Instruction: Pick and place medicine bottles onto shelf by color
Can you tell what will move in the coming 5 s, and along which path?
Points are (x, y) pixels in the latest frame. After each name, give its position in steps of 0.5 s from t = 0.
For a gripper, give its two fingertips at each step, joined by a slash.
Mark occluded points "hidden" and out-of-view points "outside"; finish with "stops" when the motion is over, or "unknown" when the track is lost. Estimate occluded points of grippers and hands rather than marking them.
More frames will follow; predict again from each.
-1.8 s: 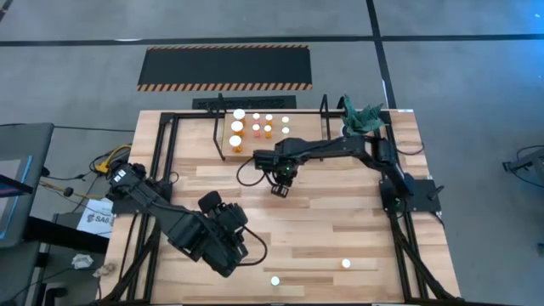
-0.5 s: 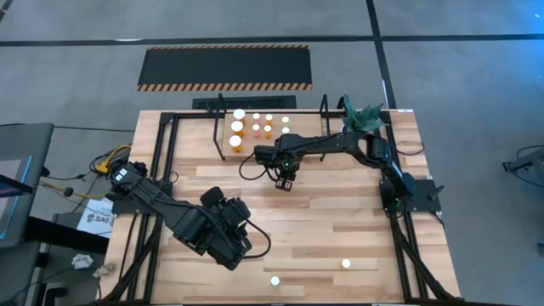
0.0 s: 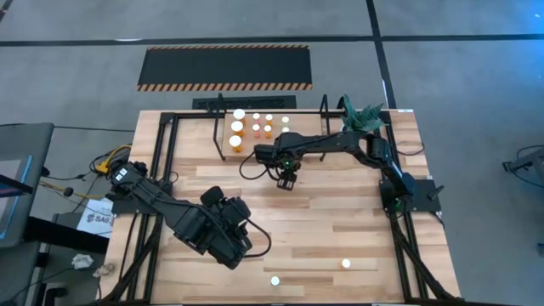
robot's left gripper: (237, 208)/(245, 220) (237, 207)/(244, 220) (249, 191)/(255, 204) (296, 173)/(298, 186) (296, 158)/(300, 169) (288, 161)/(293, 171) (289, 160)/(295, 169) (287, 163)/(293, 171) stops
robot's right gripper: (291, 176)/(295, 165) (304, 174)/(306, 162) (341, 188)/(346, 175) (373, 197)/(379, 186) (376, 193)/(382, 182) stops

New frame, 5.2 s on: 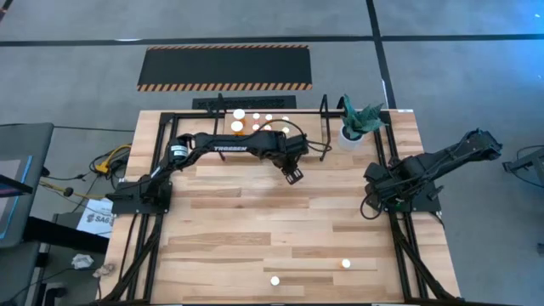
robot's left gripper: (288, 162)/(291, 167) (273, 144)/(276, 149) (259, 139)/(262, 144) (257, 142)/(260, 147) (258, 144)/(261, 149) (256, 141)/(258, 146) (255, 141)/(257, 145) (255, 141)/(258, 146) (255, 139)/(259, 147) (257, 135)/(261, 144) (271, 148)/(272, 160)

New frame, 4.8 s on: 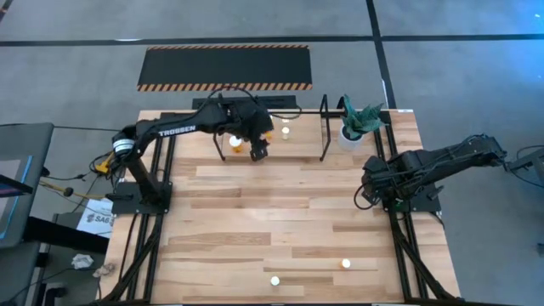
robot's left gripper: (266, 134)/(268, 144) (279, 185)/(281, 197) (282, 256)/(282, 270) (301, 266)/(299, 282) (311, 263)/(310, 278) (306, 230)/(311, 242) (284, 222)/(288, 235) (279, 230)/(282, 244) (278, 233)/(282, 247) (277, 233)/(281, 247) (270, 228)/(274, 242)
robot's right gripper: (371, 186)/(379, 176) (371, 186)/(379, 176) (371, 186)/(378, 176) (370, 186)/(378, 177) (370, 187)/(378, 177) (371, 204)/(376, 192) (351, 261)/(355, 252) (344, 276)/(351, 267) (343, 269)/(351, 259) (342, 269)/(349, 259) (341, 266)/(345, 260)

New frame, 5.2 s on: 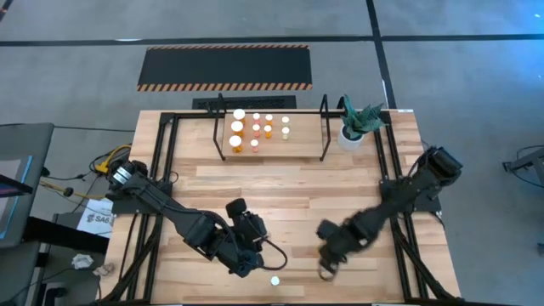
robot's left gripper: (262, 223)/(266, 236) (245, 208)/(250, 221) (243, 178)/(250, 190) (244, 173)/(251, 184) (244, 173)/(251, 184) (245, 174)/(252, 185) (278, 180)/(280, 192) (286, 166)/(288, 177) (295, 167)/(297, 177) (292, 171)/(294, 181) (291, 171)/(293, 181)
robot's right gripper: (329, 255)/(333, 249) (293, 199)/(298, 194) (287, 180)/(291, 173) (287, 179)/(290, 172) (285, 180)/(289, 170) (300, 174)/(304, 162) (348, 196)/(356, 187) (369, 218)/(377, 209) (355, 214)/(362, 205) stops

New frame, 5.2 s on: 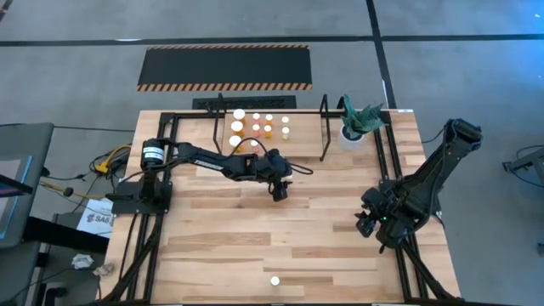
small orange medicine bottle: (288, 177) (288, 177) (289, 175) (286, 168) (280, 155) hidden hidden hidden hidden hidden hidden
large orange medicine bottle: (236, 144) (236, 144) (236, 144) (236, 144) (236, 144) (236, 144) hidden hidden hidden hidden (184, 137)
robot's left gripper: (290, 172)/(292, 182) (290, 175)/(292, 183) (291, 178)/(292, 182) (287, 166)/(289, 170) (281, 152)/(284, 156) (272, 146)/(276, 150) stops

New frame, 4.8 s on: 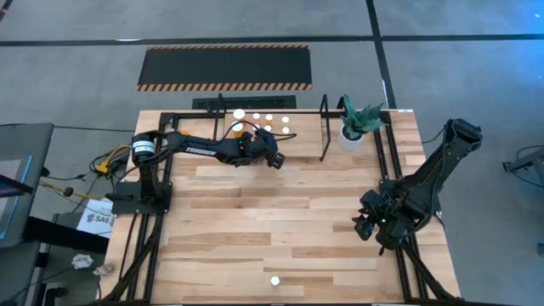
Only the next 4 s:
large orange medicine bottle: (184, 137) hidden hidden hidden (184, 151) stops
robot's left gripper: (270, 144)/(275, 147) (271, 142)/(278, 147) (270, 134)/(278, 140) (275, 165)/(279, 175) (274, 214)/(277, 225) (259, 272)/(260, 284) (275, 280)/(274, 294) (277, 277)/(277, 290) (279, 274)/(279, 286)

